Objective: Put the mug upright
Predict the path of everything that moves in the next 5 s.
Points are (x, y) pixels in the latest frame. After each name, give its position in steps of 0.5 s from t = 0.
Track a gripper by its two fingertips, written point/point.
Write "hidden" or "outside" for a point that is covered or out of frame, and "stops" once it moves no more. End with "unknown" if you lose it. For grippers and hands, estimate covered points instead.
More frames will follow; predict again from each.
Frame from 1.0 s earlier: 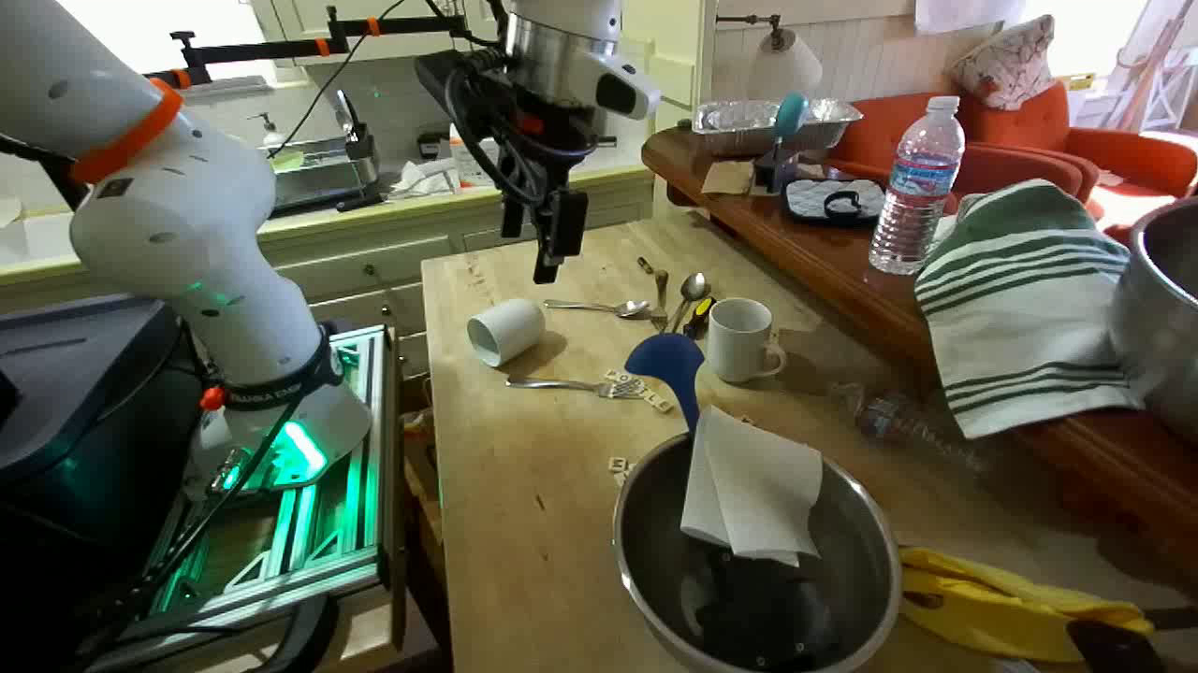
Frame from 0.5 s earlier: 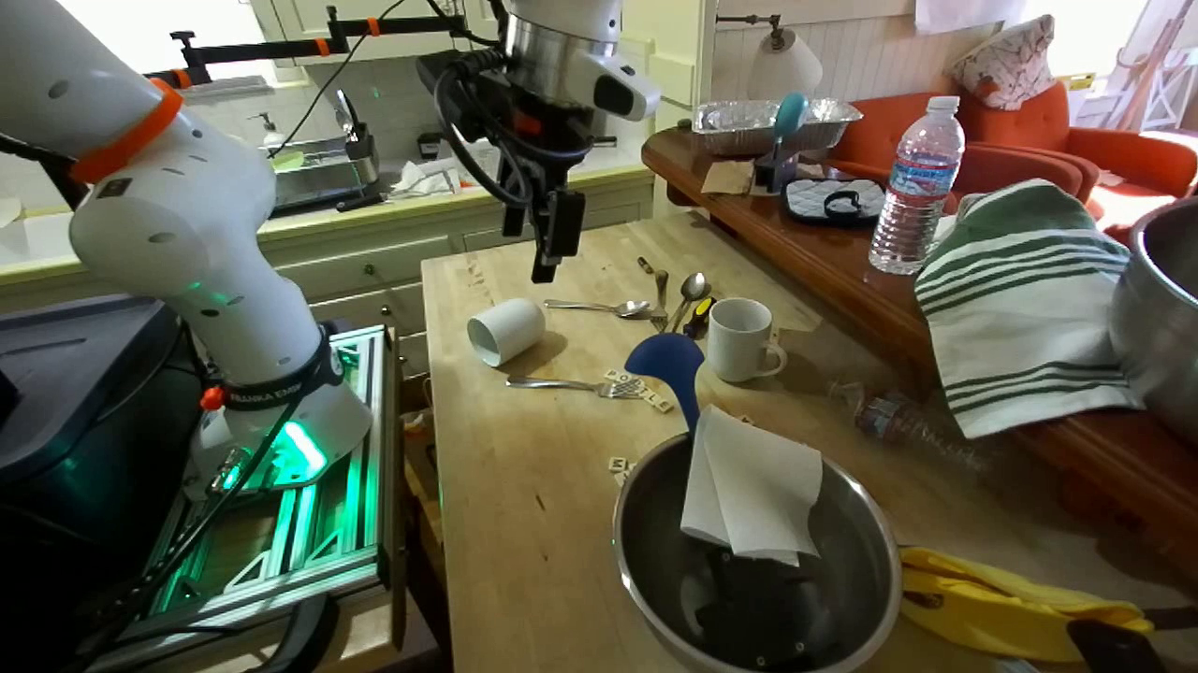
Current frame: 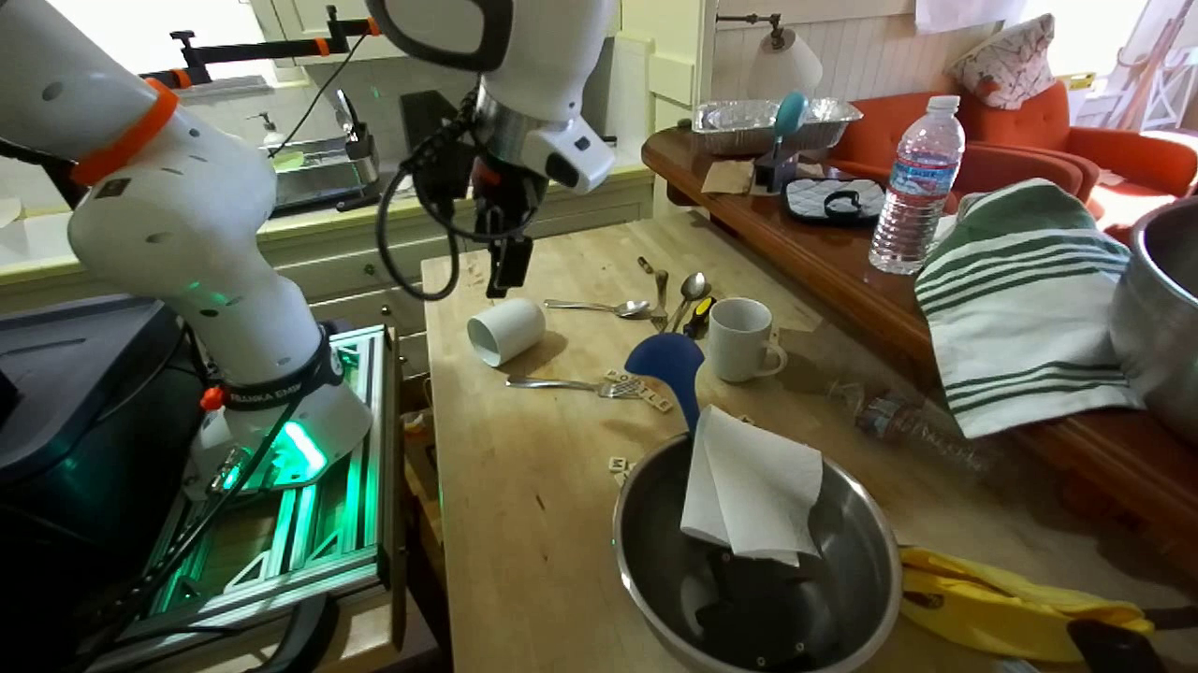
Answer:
white mug: (505, 331) (505, 331) (505, 331) (505, 331) (505, 331) (507, 331) (509, 331) (513, 329) (522, 327) (517, 331) (524, 299)
gripper: (494, 297)/(480, 246) (481, 318)/(475, 262) (491, 317)/(487, 262) (474, 331)/(487, 278) (469, 338)/(494, 289) (493, 335)/(516, 286) (511, 334)/(527, 285) (518, 320)/(523, 300) (523, 311)/(524, 304) (514, 315)/(515, 308) (516, 288)/(515, 282)

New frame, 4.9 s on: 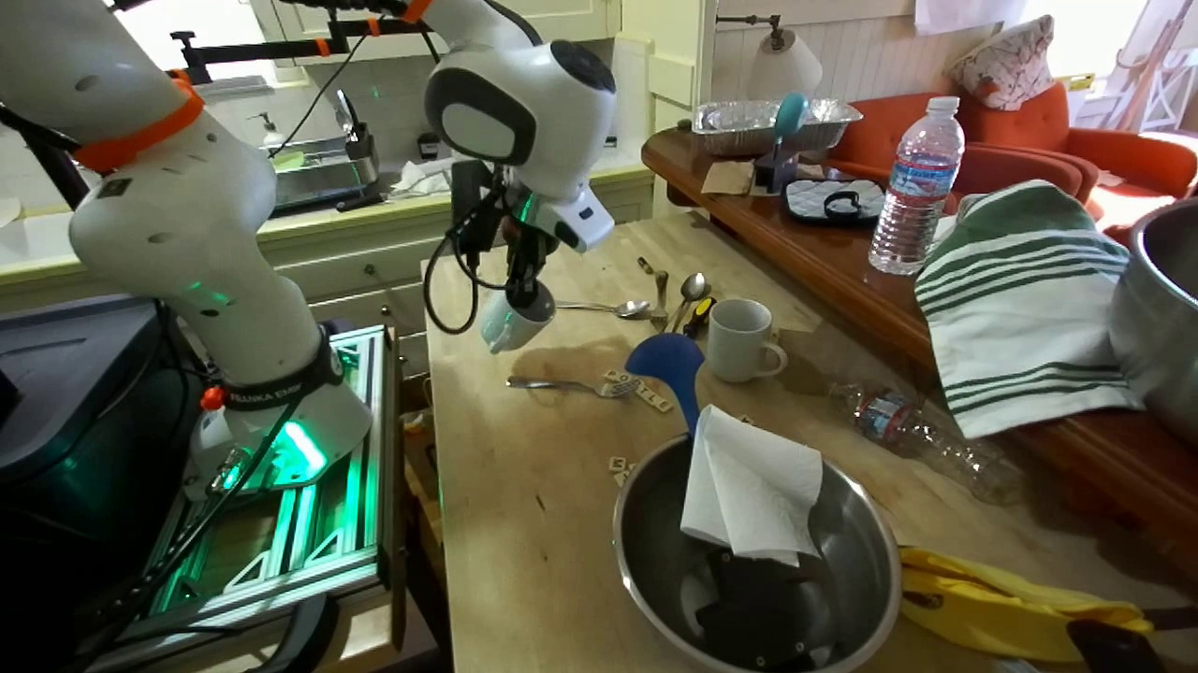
white mug: (517, 318) (545, 248) (571, 215) (586, 214) (598, 220) (605, 238) (609, 249) (612, 260) stops
gripper: (511, 302)/(511, 296) (535, 245)/(532, 242) (562, 214)/(558, 213) (567, 215)/(563, 214) (593, 216)/(589, 215) (596, 239)/(592, 238) (599, 248)/(595, 247) (602, 259)/(598, 258) (612, 255)/(600, 252) (617, 241)/(594, 237) (588, 179)/(560, 176)

